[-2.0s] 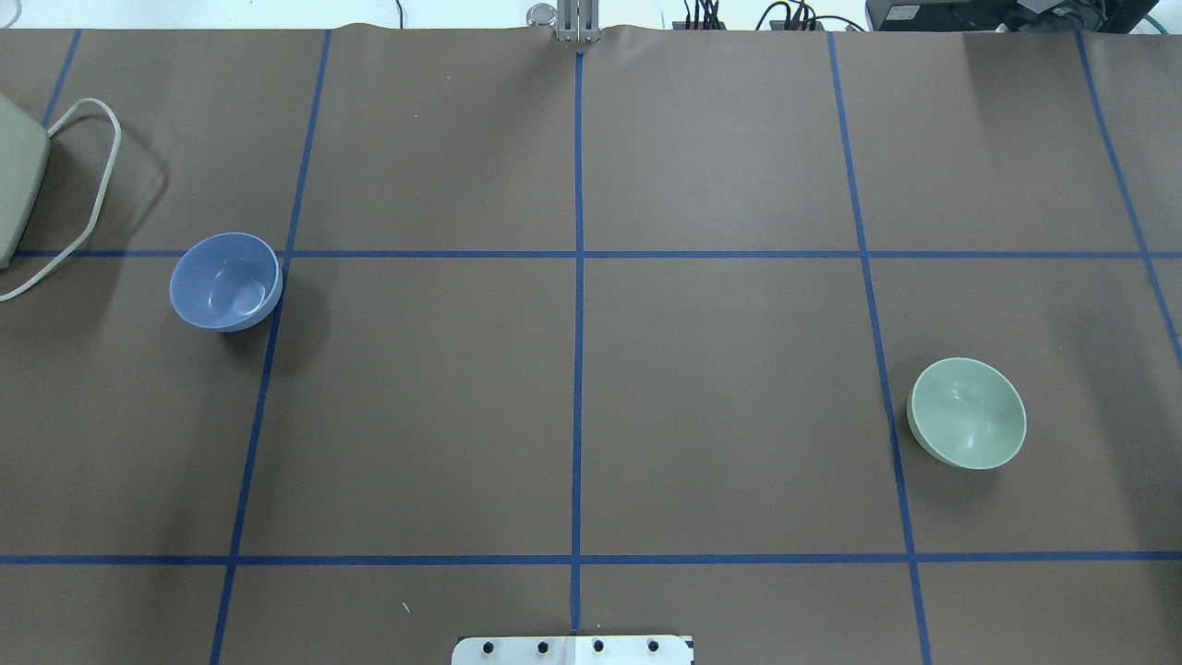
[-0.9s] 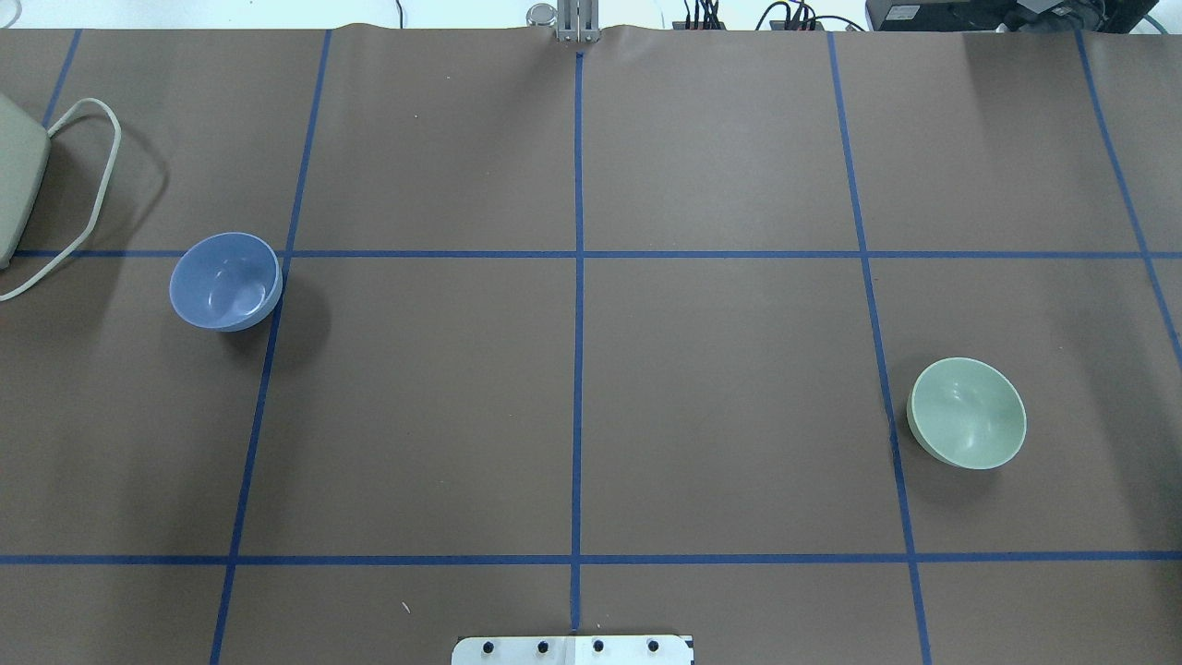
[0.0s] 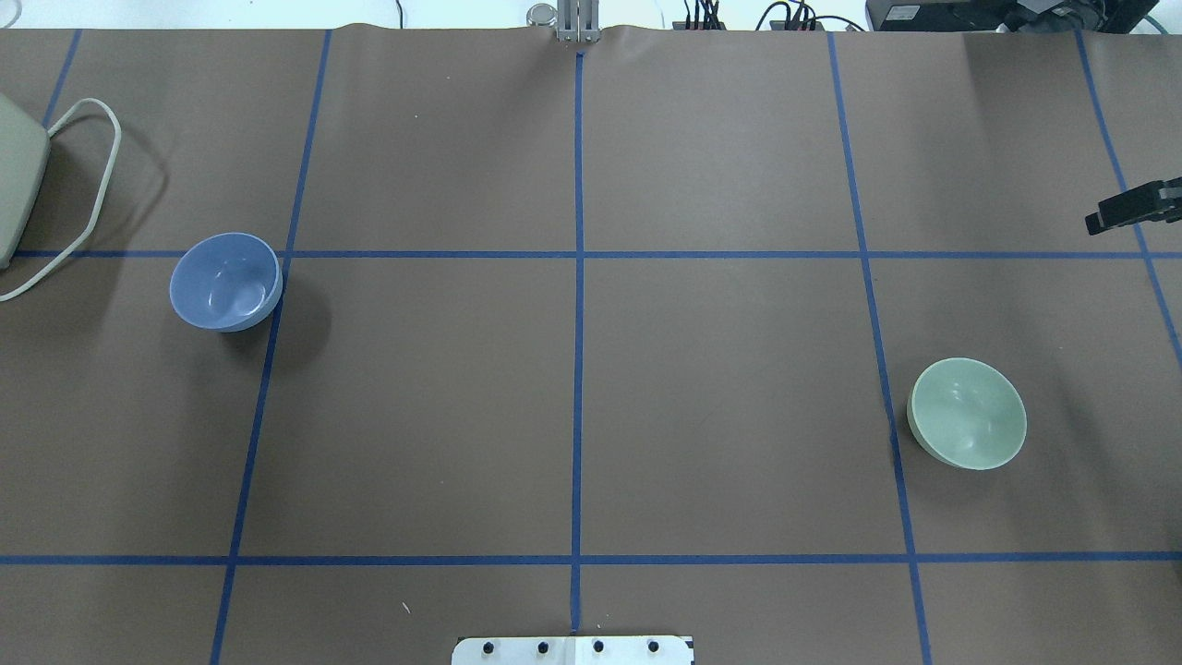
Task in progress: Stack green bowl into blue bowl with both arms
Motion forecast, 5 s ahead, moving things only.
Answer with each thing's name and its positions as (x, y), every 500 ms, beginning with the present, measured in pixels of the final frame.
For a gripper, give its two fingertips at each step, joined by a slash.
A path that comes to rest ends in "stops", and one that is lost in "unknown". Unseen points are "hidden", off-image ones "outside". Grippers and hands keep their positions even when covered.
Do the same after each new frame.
blue bowl: (225, 283) (225, 283) (229, 281) (257, 269) (286, 257) (338, 254) (487, 297) (561, 330) (583, 342) stops
robot's left gripper: outside (33, 246)/(95, 255) (121, 258)/(180, 266) (169, 267)/(205, 273) (203, 263)/(205, 263) (279, 242)/(282, 242) (437, 292)/(440, 292) (526, 323)/(528, 324) (527, 329)/(535, 329) (484, 311)/(551, 315) (304, 238)/(380, 256)
robot's right gripper: (1096, 225)/(1167, 213) (1041, 243)/(1114, 233) (1039, 244)/(1113, 234) (1039, 244)/(1112, 234) (1039, 244)/(1112, 234) (1038, 244)/(1111, 233) (1034, 240)/(1107, 230) (1031, 238)/(1104, 227) (1030, 237)/(1103, 227) (1030, 239)/(1102, 228) (1023, 278)/(1093, 268)

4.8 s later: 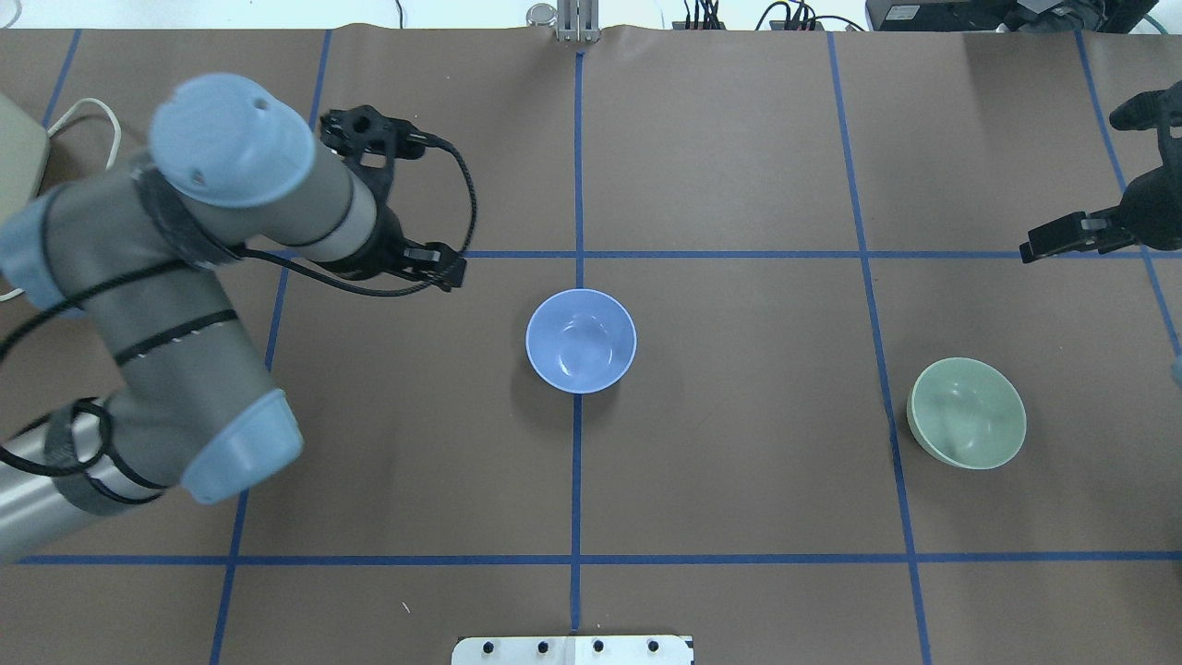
green bowl: (966, 414) (966, 414) (966, 414) (966, 414) (966, 414) (964, 415) (949, 398) (835, 316) (704, 283) (614, 307) (580, 332)
robot's left gripper: (377, 269)/(452, 281) (107, 159)/(180, 189) outside outside outside outside outside outside stops
robot's right gripper: (1026, 255)/(1097, 245) (1026, 345)/(1096, 332) (1007, 396)/(1076, 384) (1019, 426)/(1086, 412) (987, 413)/(1043, 401) (998, 408)/(1012, 406) (998, 397)/(1001, 397) (892, 311)/(895, 311) (696, 295)/(700, 296) (638, 327)/(641, 328) (630, 348)/(634, 348)

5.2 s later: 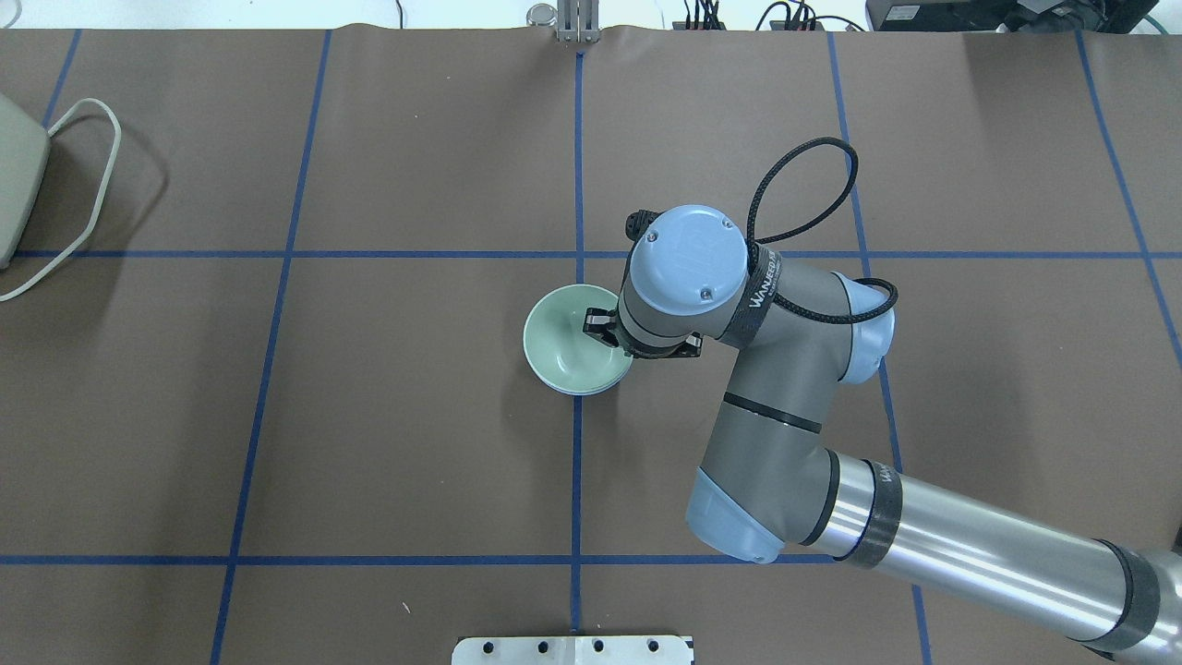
robot's right gripper: (631, 349)/(634, 350) (628, 340)/(631, 341) (626, 343)/(629, 343) (613, 325)/(657, 335) (707, 235)/(778, 247) (894, 173)/(964, 170) (1122, 223)/outside outside outside outside outside

